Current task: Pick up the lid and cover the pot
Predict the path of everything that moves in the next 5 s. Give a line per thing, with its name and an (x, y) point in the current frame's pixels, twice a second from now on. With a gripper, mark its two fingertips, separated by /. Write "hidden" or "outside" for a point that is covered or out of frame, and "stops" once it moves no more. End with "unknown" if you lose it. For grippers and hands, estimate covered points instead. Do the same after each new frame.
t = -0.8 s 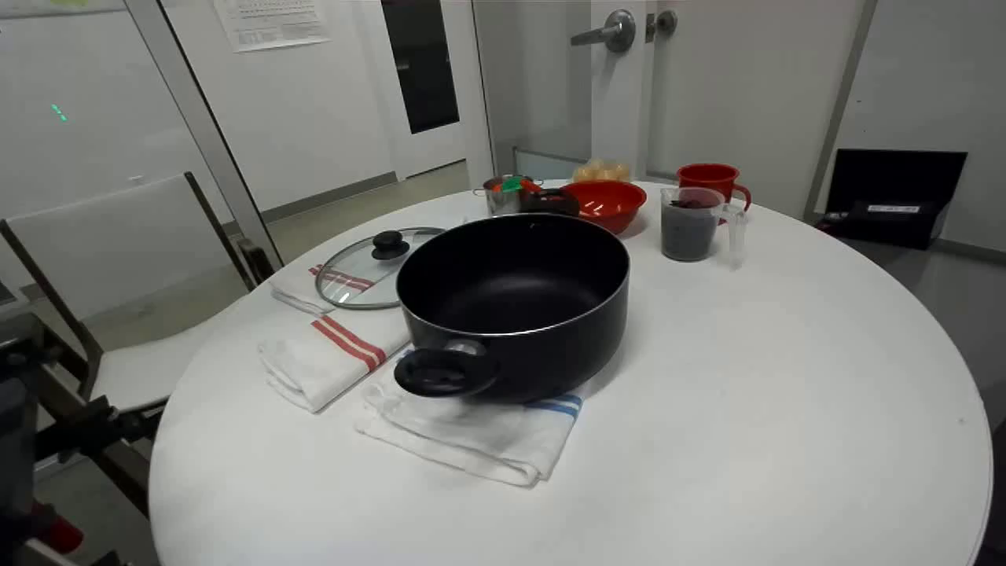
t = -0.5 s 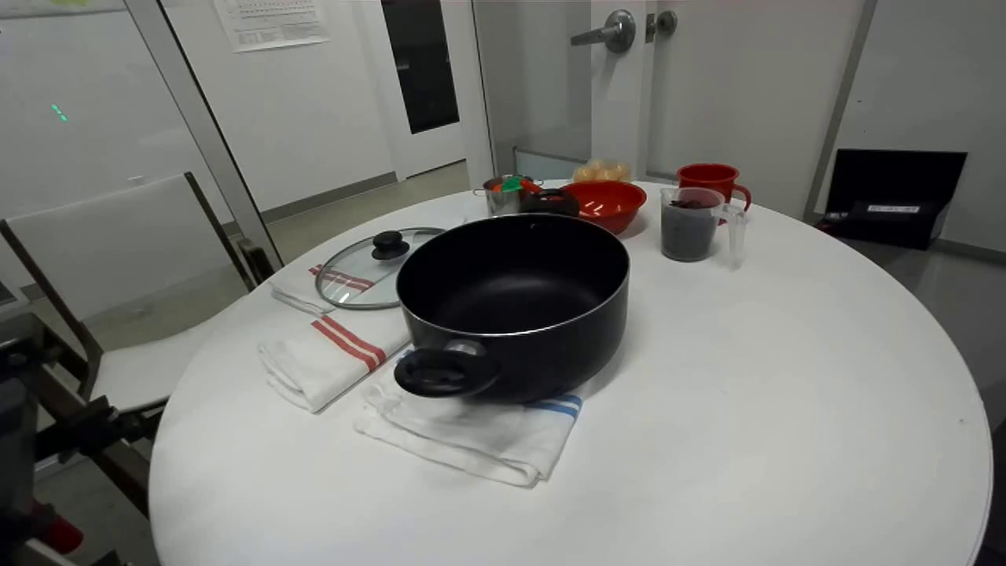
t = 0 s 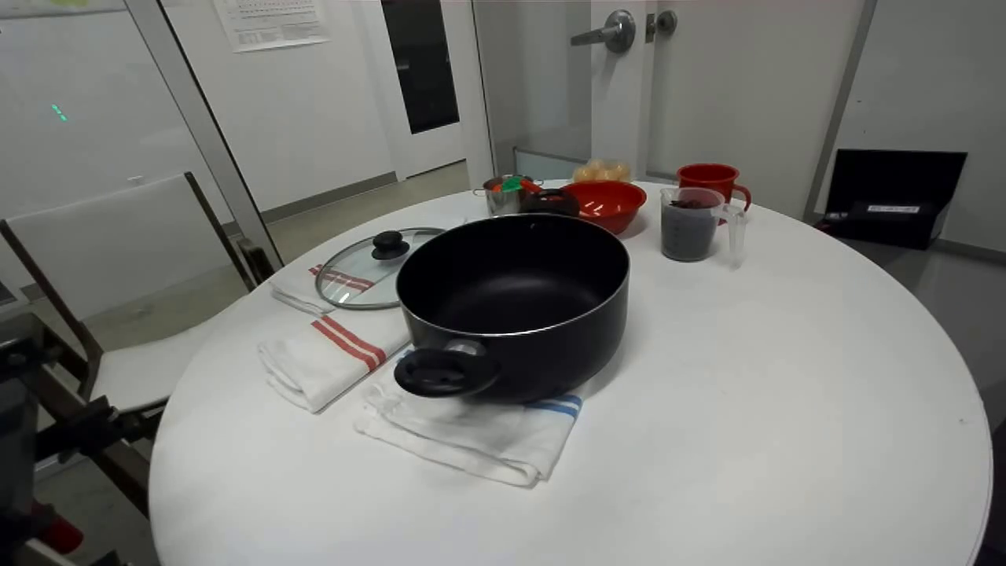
glass lid with black knob: (388, 267) (388, 267) (388, 267) (388, 267) (388, 267) (388, 267) (388, 267) (390, 267) (391, 267) (390, 263) (382, 239)
gripper: outside outside (31, 24)/outside (237, 150)/(196, 151) (327, 207)/(287, 208) (375, 222)/(337, 221) (398, 235)/(361, 232) (406, 244)/(371, 241) (400, 248)/(381, 245) (400, 247)/(381, 244) (391, 222)/(372, 221)

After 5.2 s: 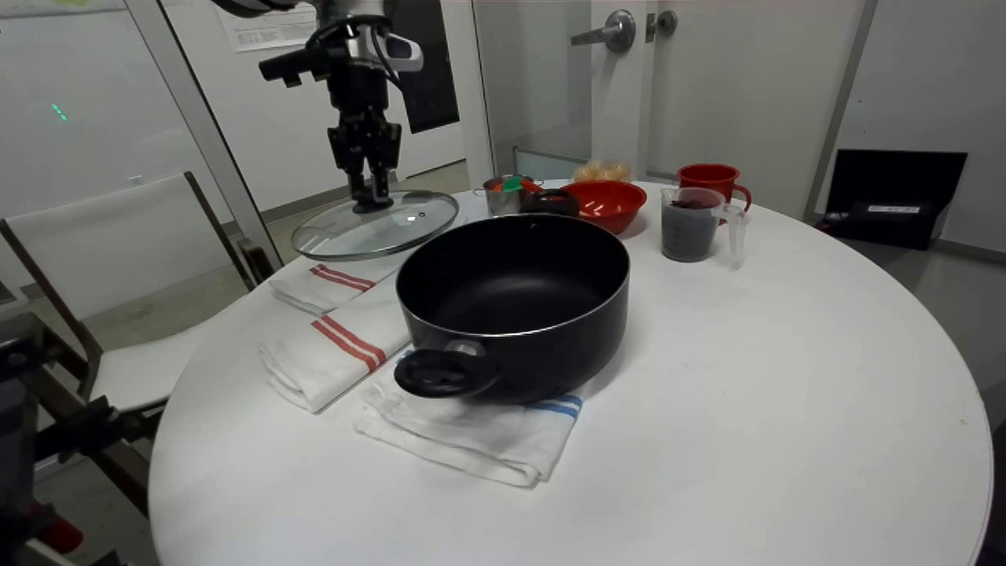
glass lid with black knob: (376, 223) (356, 178) (382, 162) (433, 174) (462, 198) (482, 222) (499, 236) (509, 248) (508, 256) (508, 267) (512, 269)
gripper: (381, 202)/(361, 201) (362, 150)/(341, 152) (388, 130)/(368, 133) (440, 136)/(419, 140) (467, 157)/(448, 159) (482, 186)/(465, 182) (499, 204)/(484, 196) (508, 215)/(493, 205) (506, 223)/(492, 213) (506, 236)/(492, 224) (511, 238)/(496, 227)

